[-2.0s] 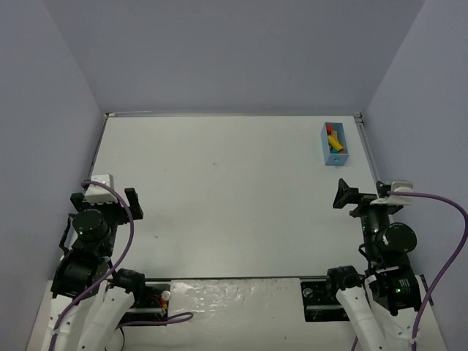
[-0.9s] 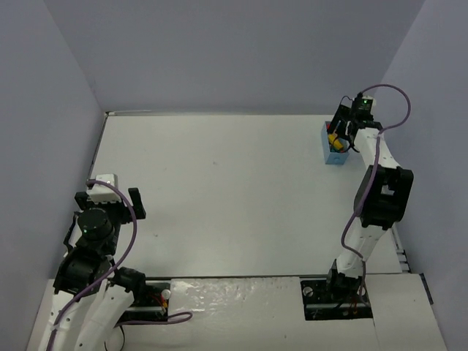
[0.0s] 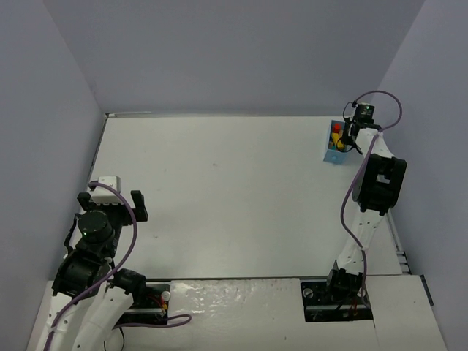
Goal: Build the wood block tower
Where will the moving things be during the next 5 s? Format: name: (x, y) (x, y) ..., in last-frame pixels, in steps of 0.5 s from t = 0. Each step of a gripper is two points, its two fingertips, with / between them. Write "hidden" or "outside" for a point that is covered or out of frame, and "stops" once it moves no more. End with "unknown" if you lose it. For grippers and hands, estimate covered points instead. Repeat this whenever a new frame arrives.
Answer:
blue open box: (337, 142) (308, 150) (269, 179) (264, 183) (268, 184) (256, 186) (263, 185) stops
long yellow block: (337, 141) (306, 145) hidden (254, 181) hidden (247, 188) (243, 191) (228, 197) hidden (225, 199) (225, 199)
red cylinder block: (336, 129) (301, 135) hidden (254, 178) (258, 181) (244, 183) hidden (250, 183) (243, 183) (235, 188) (234, 188)
teal arch block: (333, 146) (307, 154) hidden hidden hidden hidden hidden hidden hidden hidden hidden
left gripper: (83, 194)/(135, 191) (83, 194)/(135, 191) (78, 195)/(132, 191) (73, 200)/(127, 192) (72, 200)/(127, 192) (72, 200)/(127, 192) (72, 200)/(127, 192) (72, 200)/(126, 192) stops
right gripper: (343, 143)/(347, 144) (312, 148)/(315, 148) (268, 193)/(271, 191) (266, 188)/(268, 185) (268, 192)/(270, 189) (256, 194)/(258, 191) (262, 192)/(264, 189) (263, 191)/(264, 188) (257, 191)/(259, 188) stops

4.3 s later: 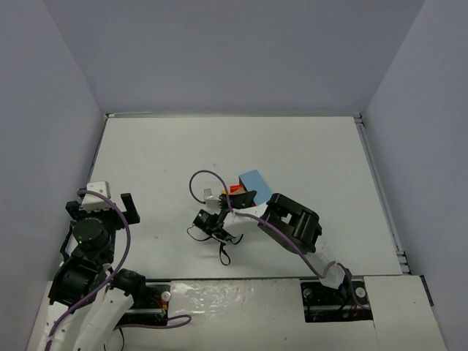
blue open box: (256, 187) (259, 186) (262, 184) (265, 183) (268, 181) (272, 179) (280, 177) (282, 178) (278, 181) (296, 163) (323, 145)
right gripper: (255, 195)/(257, 192) (258, 193)/(259, 190) (261, 191)/(262, 188) (263, 189)/(265, 186) (266, 188)/(268, 185) (270, 186)/(271, 183) (277, 184)/(279, 181) (283, 185)/(285, 182) (283, 189)/(287, 187) (303, 169)/(307, 167) (329, 148)/(333, 148)

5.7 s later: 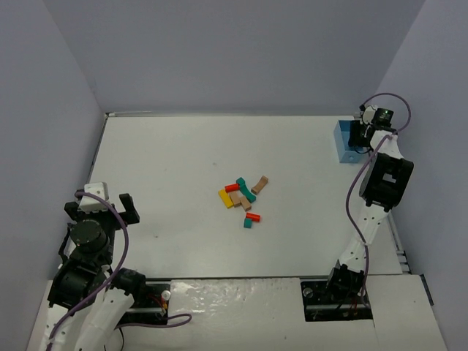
plain wood rectangular block: (245, 203) (245, 203) (245, 203) hidden hidden hidden hidden hidden (217, 187) (215, 187) (211, 187)
left gripper: (69, 203)/(124, 194) (71, 202)/(126, 194) (75, 200)/(129, 194) (101, 192)/(141, 187) (132, 185)/(153, 181) (136, 184)/(154, 180) (136, 184)/(154, 180) (171, 181)/(181, 178) (204, 178)/(208, 176) (215, 181)/(218, 178) (213, 185)/(217, 182)
right gripper: (352, 145)/(360, 146) (327, 135)/(341, 135) (292, 151)/(307, 151) (268, 195)/(282, 193) (248, 217)/(260, 214) (244, 217)/(254, 214) (243, 213)/(251, 210) (231, 202)/(236, 197) (220, 194)/(223, 186) (218, 194)/(222, 187) (218, 194)/(225, 192)

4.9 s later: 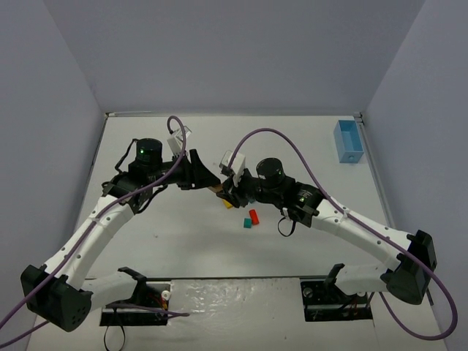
plain wood rectangular block: (215, 187) (200, 188) (175, 188) (158, 187) (163, 189) (169, 191) stops
left gripper: (218, 184)/(221, 181) (200, 188)/(205, 183) (173, 188)/(180, 185) (154, 185)/(163, 185) (159, 187)/(167, 187) (165, 190)/(173, 190) (167, 191)/(177, 190) (164, 192)/(179, 191) (161, 191)/(180, 190) (150, 195)/(171, 194) (151, 204)/(171, 202)
right gripper: (217, 194)/(222, 187) (220, 196)/(233, 205) (242, 199)/(256, 205) (261, 204)/(275, 201) (263, 205)/(276, 202) (263, 205)/(276, 202) (263, 205)/(276, 202) (263, 205)/(276, 202) (261, 207)/(274, 203) (245, 211)/(257, 207) (237, 209)/(248, 205)

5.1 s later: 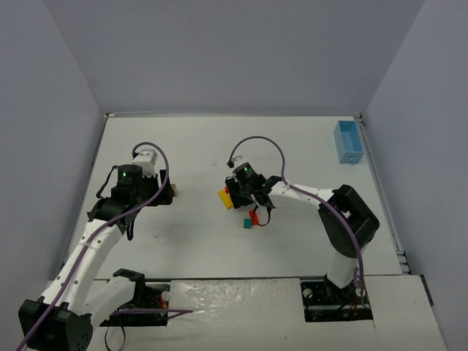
plain wood rectangular block: hidden hidden hidden (214, 194) (208, 198) (209, 200) (199, 200) (164, 187) (157, 186) (159, 187) (161, 190)
left gripper: (152, 205)/(171, 203) (153, 205)/(172, 204) (166, 199)/(180, 196) (197, 187)/(201, 183) (208, 195)/(212, 191) (208, 197)/(212, 194) (196, 197)/(202, 193) (161, 186)/(168, 183) (153, 184)/(163, 183) (155, 185)/(165, 184) (157, 187)/(167, 187)
right gripper: (235, 208)/(247, 205) (232, 208)/(243, 205) (229, 203)/(235, 199) (214, 197)/(218, 191) (210, 204)/(215, 197) (212, 205)/(218, 201) (215, 206)/(230, 223) (242, 197)/(253, 211) (262, 205)/(275, 203) stops

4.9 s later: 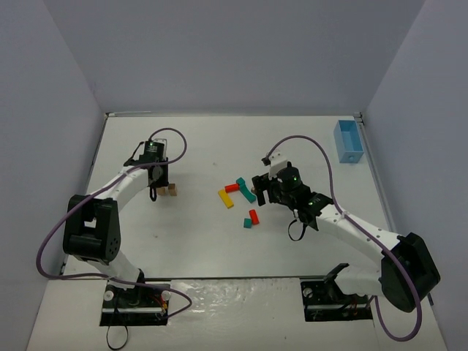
left gripper: (157, 187)/(167, 186) (159, 189)/(169, 189) (157, 189)/(171, 189) (148, 184)/(159, 182) (150, 188)/(156, 187) (154, 192)/(158, 192) (155, 191)/(159, 190) (156, 190)/(160, 189) (157, 190)/(161, 189) (158, 187)/(162, 186) (159, 187)/(163, 186)

